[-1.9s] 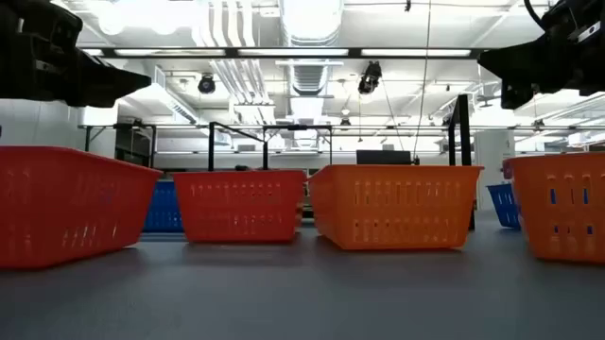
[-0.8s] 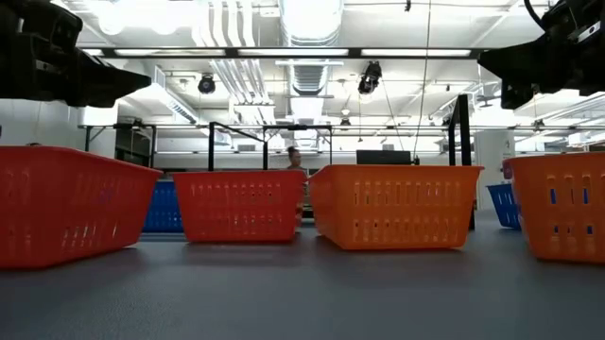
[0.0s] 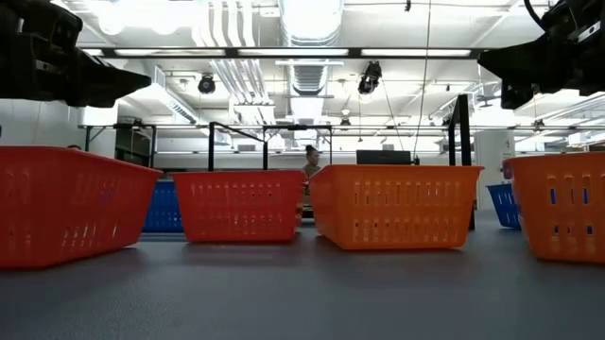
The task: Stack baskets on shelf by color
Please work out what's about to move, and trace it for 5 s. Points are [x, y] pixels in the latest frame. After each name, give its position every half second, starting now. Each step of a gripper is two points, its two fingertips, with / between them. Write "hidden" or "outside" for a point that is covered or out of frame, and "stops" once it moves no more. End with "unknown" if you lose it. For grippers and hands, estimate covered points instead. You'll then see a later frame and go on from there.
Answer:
robot's left gripper: [146, 88]/[146, 88] [146, 88]/[146, 88] [146, 88]/[146, 88] [146, 88]/[146, 88] [146, 88]/[146, 88] [146, 88]/[146, 88] [146, 88]/[146, 88] [146, 81]/[146, 81] [144, 34]/[144, 34] stops
robot's right gripper: [478, 76]/[478, 76] [478, 75]/[478, 75] [478, 75]/[478, 75] [478, 75]/[478, 76] [478, 76]/[478, 76] [478, 76]/[478, 76] [478, 75]/[478, 75] [476, 71]/[476, 71] [475, 41]/[475, 41] outside outside

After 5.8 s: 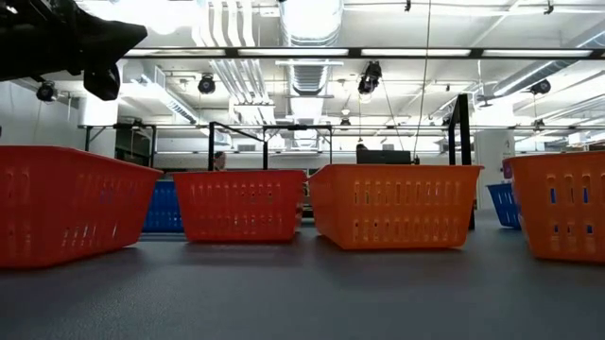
red plastic basket: [239, 206] [239, 206] [239, 206] [239, 206] [237, 201] [245, 164] [261, 106] [273, 154] [275, 176] stops
robot's right gripper: outside [250, 26]/[251, 35] [238, 118]/[244, 125] [237, 188]/[246, 185] [236, 200]/[238, 199] [239, 146]/[239, 146] [258, 98]/[258, 98] [261, 149]/[261, 149] [261, 160]/[261, 160] [269, 136]/[275, 136] [315, 146]/[317, 145]

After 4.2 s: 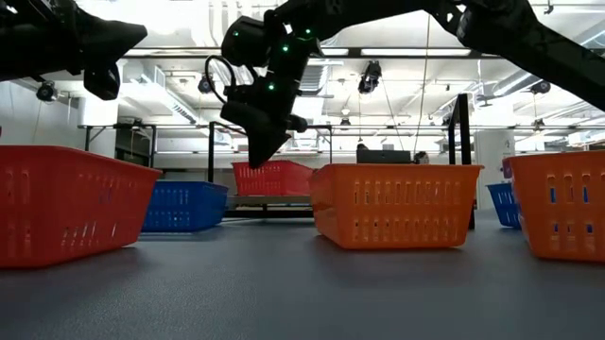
orange plastic basket: [393, 206] [393, 206] [393, 206] [393, 206] [393, 206] [393, 206] [393, 206] [393, 206] [393, 206] [393, 206] [380, 195]
robot's right gripper: [259, 161]/[263, 160] [291, 127]/[297, 127] [315, 163]/[315, 163] [304, 170]/[304, 170] [304, 168]/[304, 168] [300, 116]/[300, 116] [301, 61]/[301, 61] [332, 69]/[332, 69] [375, 90]/[370, 94] [423, 155]/[399, 157] [405, 186]/[401, 185]

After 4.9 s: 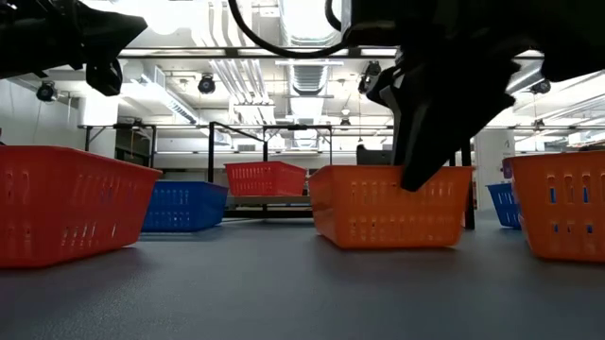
orange plastic basket: [389, 206] [343, 152] [332, 120] [337, 150] [333, 162] [330, 173] stops
robot's right gripper: [410, 186]/[401, 184] [358, 120]/[358, 120] [331, 92]/[331, 92] [329, 131]/[329, 131] [323, 159]/[323, 159] [322, 161]/[323, 159] [324, 149]/[327, 146] [306, 108]/[307, 108] [238, 79]/[239, 79] [215, 86]/[216, 85] [220, 81]/[221, 81]

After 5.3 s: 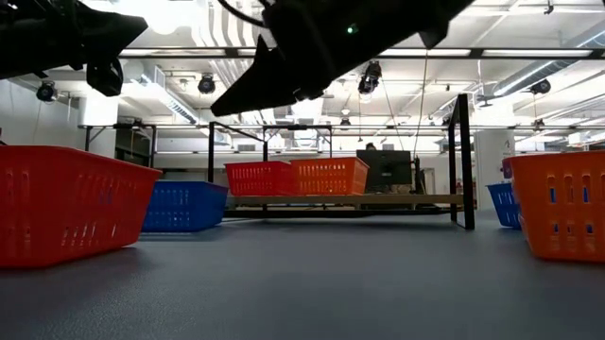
blue plastic basket: [179, 207] [179, 207] [179, 207] [174, 206] [175, 161] [235, 104] [313, 90] [360, 117] [399, 151] [406, 164] [404, 172]
robot's right gripper: [224, 105]/[228, 105] [183, 118]/[194, 116] [155, 185]/[165, 181] [155, 188]/[157, 187] [157, 141]/[157, 141] [228, 85]/[228, 85] [300, 78]/[300, 78] [375, 86]/[375, 86] [394, 131]/[394, 131] [392, 143]/[392, 143] [391, 161]/[391, 161]

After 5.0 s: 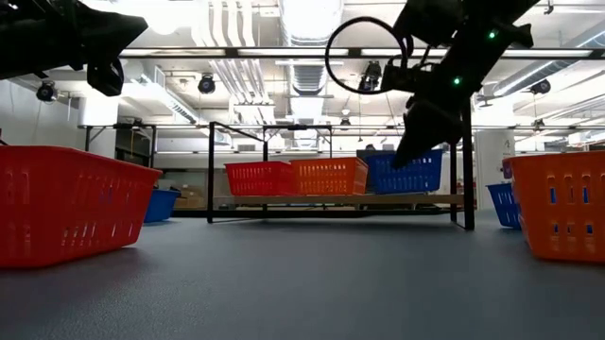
robot's right gripper: [391, 161]/[391, 161] [392, 162]/[392, 162] [391, 159]/[393, 156] [402, 146]/[403, 145] [379, 117]/[379, 117] [413, 150]/[413, 150] [428, 150]/[428, 150] [436, 157]/[436, 157] [439, 154]/[439, 154] [399, 156]/[399, 156] [378, 154]/[378, 154]

